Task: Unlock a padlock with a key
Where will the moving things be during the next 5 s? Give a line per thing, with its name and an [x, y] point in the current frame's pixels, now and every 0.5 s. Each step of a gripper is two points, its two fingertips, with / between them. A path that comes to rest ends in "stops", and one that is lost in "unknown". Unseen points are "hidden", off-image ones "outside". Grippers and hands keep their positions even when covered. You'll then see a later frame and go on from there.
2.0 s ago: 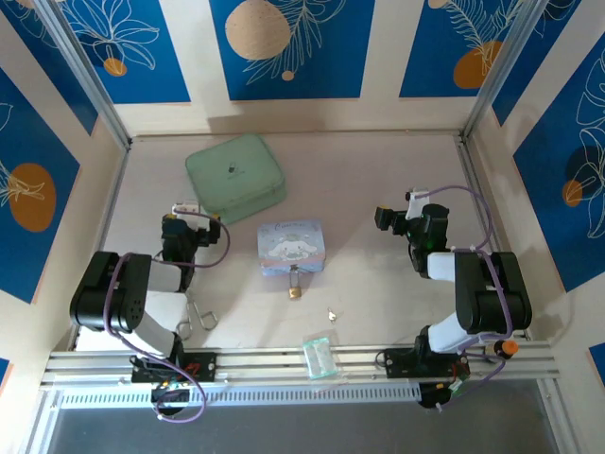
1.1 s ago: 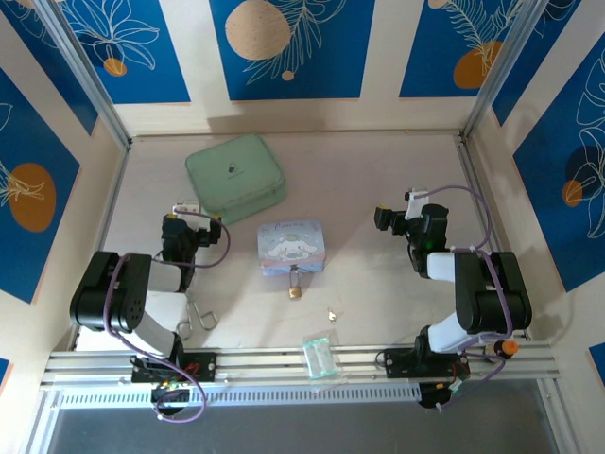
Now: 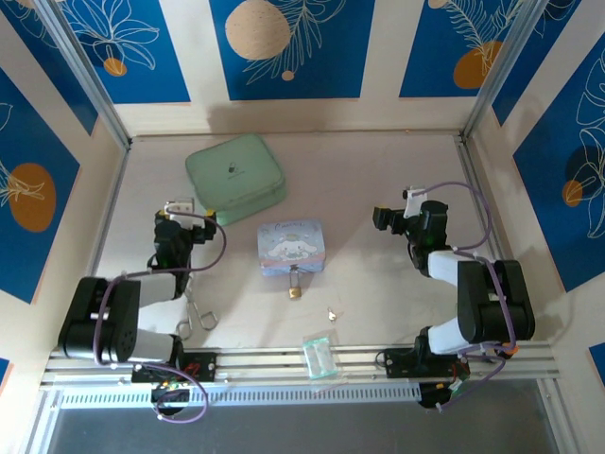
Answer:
small silver key: [332, 315] [332, 315] [332, 315] [332, 315] hidden hidden hidden hidden hidden hidden [315, 288]
left gripper: [162, 213]/[210, 212] [146, 210]/[192, 198] [167, 220]/[210, 214] [209, 245]/[247, 248] [236, 260]/[272, 269] [255, 269]/[288, 280] [261, 272]/[292, 283] [263, 273]/[295, 286] [265, 274]/[298, 285] [267, 274]/[301, 283] [269, 273]/[303, 279]
right gripper: [377, 208]/[419, 207] [388, 185]/[428, 192] [372, 217]/[412, 216] [347, 264]/[381, 258] [333, 293]/[359, 281] [328, 311]/[343, 293] [327, 318]/[336, 302] [329, 318]/[333, 311] [325, 310]/[328, 305] [321, 300]/[323, 295] [318, 290]/[319, 286]

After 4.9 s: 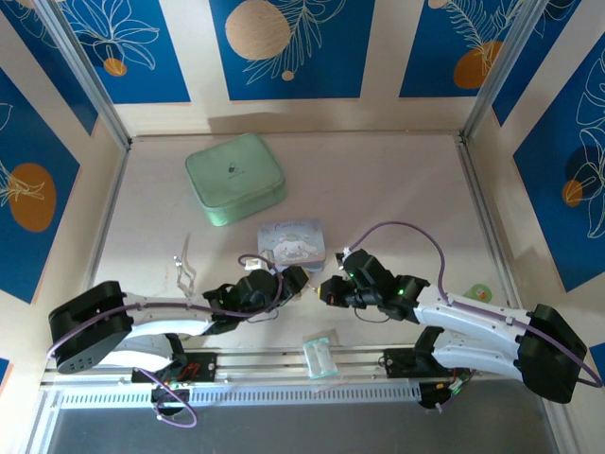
small silver key: [315, 288] hidden hidden hidden [324, 263] [312, 263] stops
left gripper: [268, 274]/[303, 281] [269, 267]/[302, 274] [269, 260]/[301, 266] [269, 253]/[300, 259] [284, 253]/[303, 259] [298, 254]/[310, 260] [306, 255]/[312, 259] stops
right gripper: [318, 292]/[319, 288] [319, 283]/[320, 278] [320, 273]/[322, 268] [321, 263]/[323, 258] [325, 267]/[326, 262] [313, 267]/[314, 263] [308, 267]/[309, 264] stops

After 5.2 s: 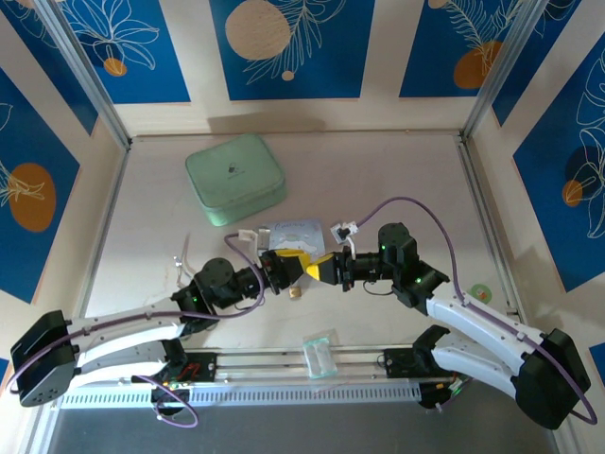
small silver key: [307, 266] [305, 268] [303, 263] [302, 256] [301, 256] [300, 258] [300, 258] [299, 258] [298, 258] [303, 260] [309, 268]
left gripper: [307, 255]/[310, 262] [305, 256]/[307, 264] [303, 253]/[304, 260] [301, 248]/[303, 254] [300, 247]/[301, 252] [298, 247]/[299, 252] [298, 247]/[299, 252] [295, 248]/[299, 253] [291, 248]/[299, 253] [258, 253]/[292, 253] [266, 278]/[295, 286]
right gripper: [306, 271]/[308, 267] [305, 270]/[306, 268] [304, 265]/[305, 262] [303, 257]/[304, 253] [302, 257]/[303, 253] [301, 259]/[302, 255] [301, 260]/[302, 256] [300, 260]/[301, 257] [299, 261]/[300, 257] [306, 264]/[307, 260] [313, 271]/[314, 268]

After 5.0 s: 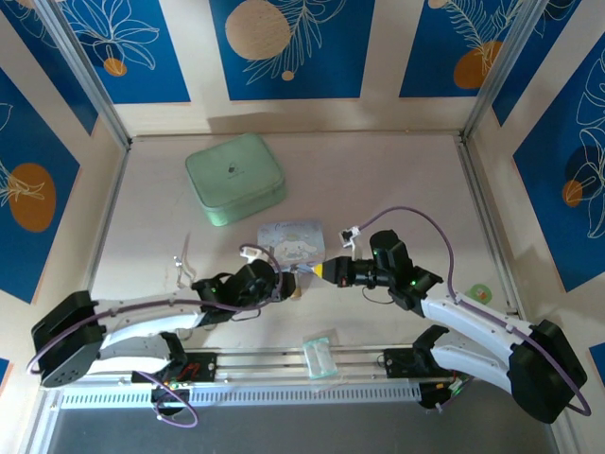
small silver key: [309, 268] [313, 272] [318, 276] [322, 279] [322, 282] [322, 283] [322, 284] [323, 285] [320, 290] [313, 293] [311, 291]
left gripper: [266, 278]/[295, 286] [273, 282]/[299, 288] [280, 286]/[302, 290] [286, 289]/[305, 291] [289, 290]/[302, 292] [293, 289]/[304, 291] [297, 288]/[307, 290] [300, 287]/[309, 290] [300, 283]/[306, 289] [300, 279]/[305, 285] [300, 277]/[304, 283]
right gripper: [313, 271]/[314, 268] [317, 276]/[318, 272] [321, 280]/[322, 276] [324, 283]/[325, 279] [325, 286]/[326, 282] [325, 287]/[326, 283] [325, 288]/[325, 284] [325, 289]/[326, 285] [323, 294]/[324, 290] [315, 297]/[316, 293] [313, 295]/[314, 291]

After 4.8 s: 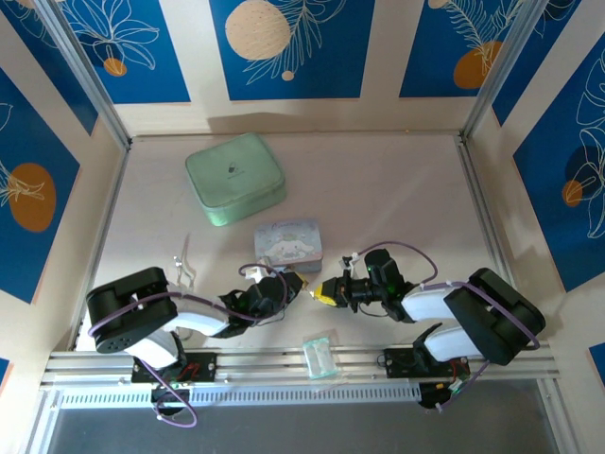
small silver key: [311, 292] [311, 290] [311, 288] [309, 287] [308, 283] [309, 279] [312, 279] [317, 283] [320, 286] stops
right gripper: [313, 296]/[314, 292] [313, 293]/[314, 289] [313, 291]/[314, 288] [311, 289]/[312, 286] [308, 286]/[310, 282] [309, 281]/[311, 277] [311, 280]/[313, 277] [318, 286]/[320, 282] [321, 288]/[323, 284] stops

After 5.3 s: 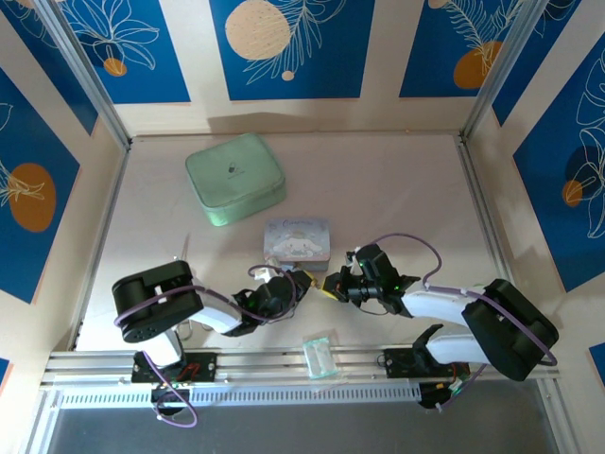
small silver key: [319, 288] [315, 292] [311, 295] [307, 297] [304, 295] [303, 293] [303, 291] [303, 289] [305, 288] [306, 288] [303, 293]
brass padlock: [309, 279] [306, 281] [302, 284] [299, 286] [298, 285] [296, 284] [296, 283] [295, 281] [296, 281] [298, 280] [295, 285]
left gripper: [310, 275]/[314, 282] [307, 279]/[310, 285] [303, 282]/[307, 288] [301, 285]/[304, 290] [299, 284]/[302, 290] [298, 283]/[301, 289] [298, 282]/[301, 288] [298, 281]/[301, 287] [298, 280]/[301, 286] [300, 278]/[302, 284] [296, 285]/[299, 290]
right gripper: [320, 291]/[321, 288] [315, 294]/[318, 291] [311, 297]/[314, 294] [306, 300]/[309, 297] [302, 299]/[306, 296] [302, 296]/[305, 292] [302, 293]/[305, 289] [302, 291]/[305, 288] [304, 291]/[306, 287] [306, 290]/[308, 287] [312, 288]/[312, 279]

